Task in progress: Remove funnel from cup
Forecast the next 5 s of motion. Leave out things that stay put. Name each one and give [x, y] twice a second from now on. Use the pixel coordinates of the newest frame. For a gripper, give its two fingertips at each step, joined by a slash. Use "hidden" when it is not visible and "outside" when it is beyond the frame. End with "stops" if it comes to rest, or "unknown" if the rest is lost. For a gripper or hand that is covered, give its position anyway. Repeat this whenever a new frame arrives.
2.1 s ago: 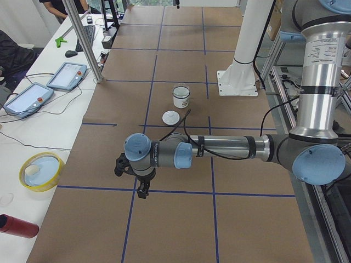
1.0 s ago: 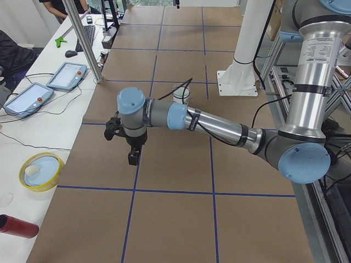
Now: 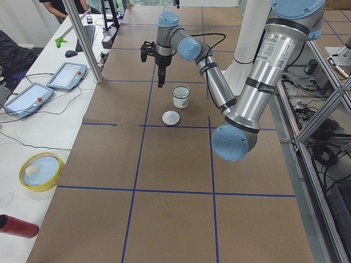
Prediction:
clear glass funnel: [181, 90] [181, 90] [181, 90] [180, 90] [179, 90] [175, 88] [164, 80] [153, 71] [144, 81] [136, 94] [129, 105]
robot's left gripper: [160, 88]/[160, 75] [171, 84]/[170, 73] [176, 85]/[176, 76] [177, 89]/[177, 81] [177, 89]/[176, 83] [178, 84]/[178, 83] [173, 73]/[173, 72] [152, 64]/[152, 63] [124, 71]/[124, 71] [121, 88]/[120, 87] [124, 99]/[124, 98]

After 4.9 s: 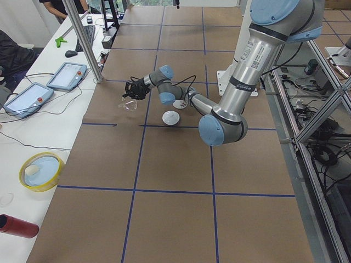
clear glass funnel: [129, 104] [129, 109] [130, 111] stops
robot's left gripper: [124, 97]/[124, 96] [125, 103]/[124, 102] [126, 105]/[125, 103] [129, 109]/[124, 102] [135, 109]/[127, 97] [149, 109]/[142, 96] [158, 111]/[154, 99] [165, 114]/[163, 102] [170, 117]/[169, 106] [170, 119]/[169, 108] [170, 120]/[169, 110]

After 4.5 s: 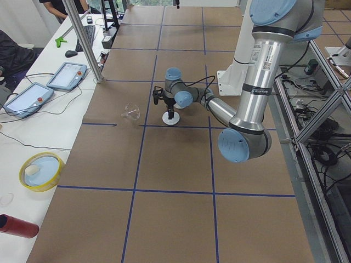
white round lid: [171, 118] [171, 118] [171, 118] [170, 113] [168, 105] [167, 96] [172, 91] [177, 86] [179, 87] [180, 88] [180, 90]
robot's left gripper: [170, 119]/[169, 108] [170, 120]/[169, 110] [170, 119]/[169, 111] [170, 117]/[169, 113] [171, 110]/[170, 106] [165, 95]/[165, 91] [173, 83]/[172, 80] [177, 85]/[175, 81] [177, 87]/[176, 84] [178, 89]/[177, 86] [179, 90]/[178, 86]

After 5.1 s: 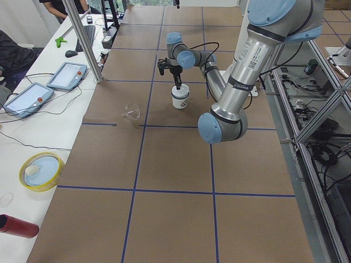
robot's left gripper: [179, 90]/[178, 86] [179, 90]/[178, 86] [178, 90]/[177, 87] [178, 92]/[176, 82] [175, 89]/[173, 79] [163, 88]/[160, 77] [142, 101]/[143, 90] [126, 130]/[132, 116] [129, 163]/[137, 146] [138, 190]/[145, 170] [139, 201]/[146, 181]

